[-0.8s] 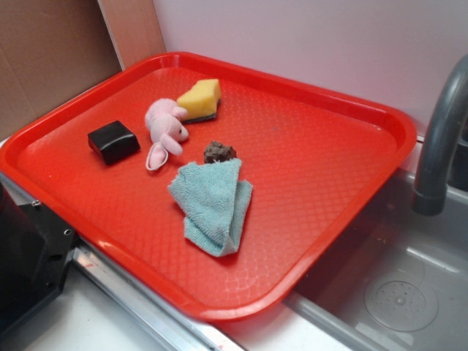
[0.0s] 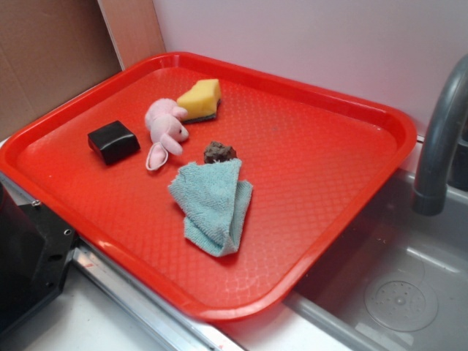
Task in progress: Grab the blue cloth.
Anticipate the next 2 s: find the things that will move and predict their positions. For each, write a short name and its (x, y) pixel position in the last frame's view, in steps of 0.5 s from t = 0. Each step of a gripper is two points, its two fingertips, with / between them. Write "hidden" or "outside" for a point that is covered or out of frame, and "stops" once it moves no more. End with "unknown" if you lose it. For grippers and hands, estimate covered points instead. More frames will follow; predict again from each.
blue cloth: (213, 205) (213, 205) (214, 205) (217, 206) (223, 206)
robot's right gripper: outside (90, 71)/(169, 50) (184, 167)/(252, 154) (204, 220)/(270, 216) (217, 219)/(263, 215)

